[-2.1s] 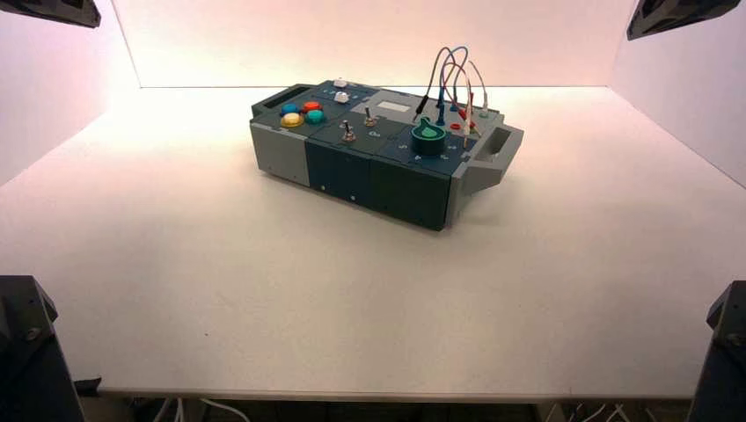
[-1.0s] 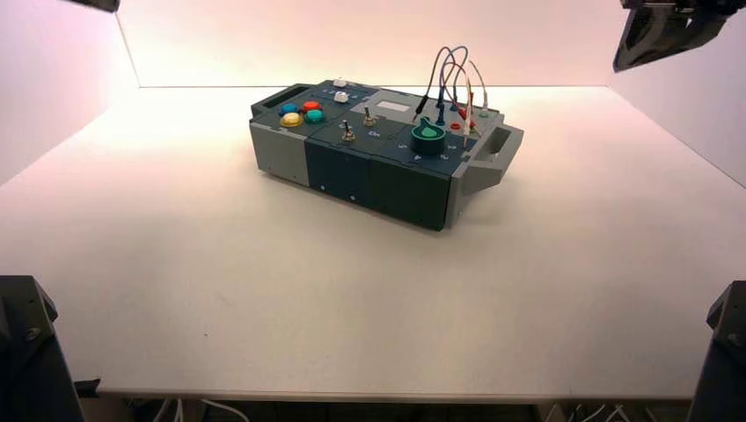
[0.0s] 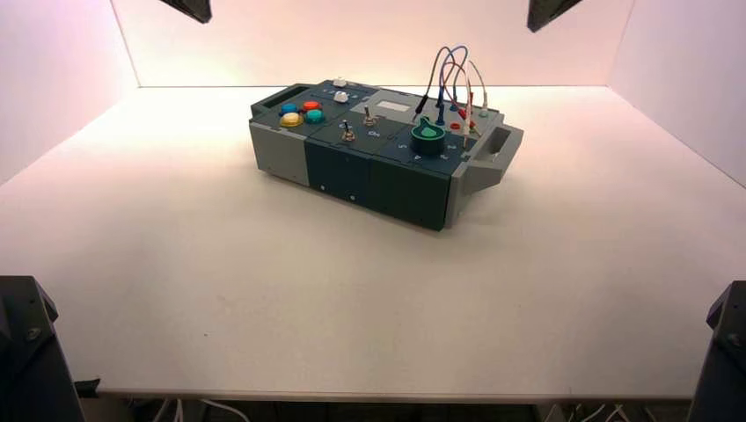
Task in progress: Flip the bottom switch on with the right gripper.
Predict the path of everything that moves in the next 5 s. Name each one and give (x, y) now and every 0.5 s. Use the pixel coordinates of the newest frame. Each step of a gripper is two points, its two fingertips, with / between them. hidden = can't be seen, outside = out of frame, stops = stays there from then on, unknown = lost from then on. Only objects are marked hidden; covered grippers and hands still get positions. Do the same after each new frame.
left gripper: (209, 22)/(204, 23) (225, 40)/(220, 41) (241, 58)/(236, 58) (256, 76)/(252, 76) (274, 91)/(269, 91) (277, 110)/(272, 110) stops
right gripper: (529, 29)/(534, 31) (491, 36)/(496, 38) (453, 42)/(458, 44) (415, 49)/(420, 50) (399, 51)/(403, 52) (393, 50)/(397, 51) (389, 43)/(394, 44) (370, 54)/(375, 55) (359, 71)/(364, 72) (350, 91)/(355, 91) (344, 107)/(348, 107)

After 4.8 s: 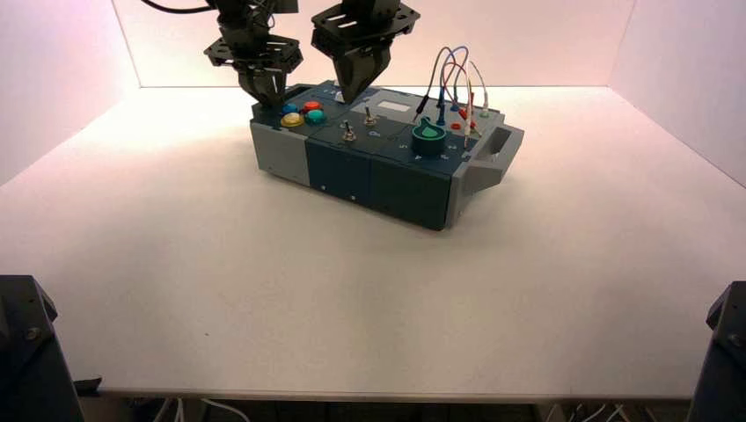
right gripper: (345, 103)/(350, 103) (341, 114)/(346, 114) (338, 122)/(343, 122) (342, 121)/(346, 121) (360, 136)/(365, 136) (346, 113)/(351, 113) (340, 119)/(345, 119) (339, 121)/(343, 121) (340, 122)/(344, 122) (341, 129)/(346, 129) (342, 129)/(347, 129)

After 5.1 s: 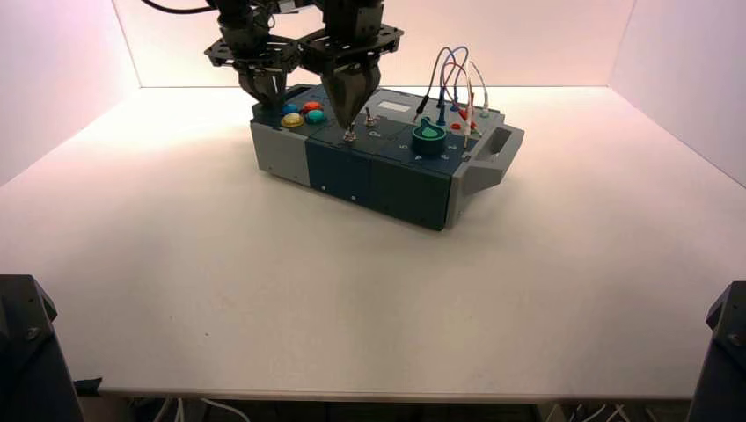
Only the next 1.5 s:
left gripper: (280, 111)/(274, 111) (273, 93)/(267, 94) (266, 76)/(261, 77) (260, 62)/(255, 63)
right gripper: (343, 128)/(347, 128) (357, 120)/(362, 121) (372, 112)/(376, 113) (384, 106)/(388, 107)

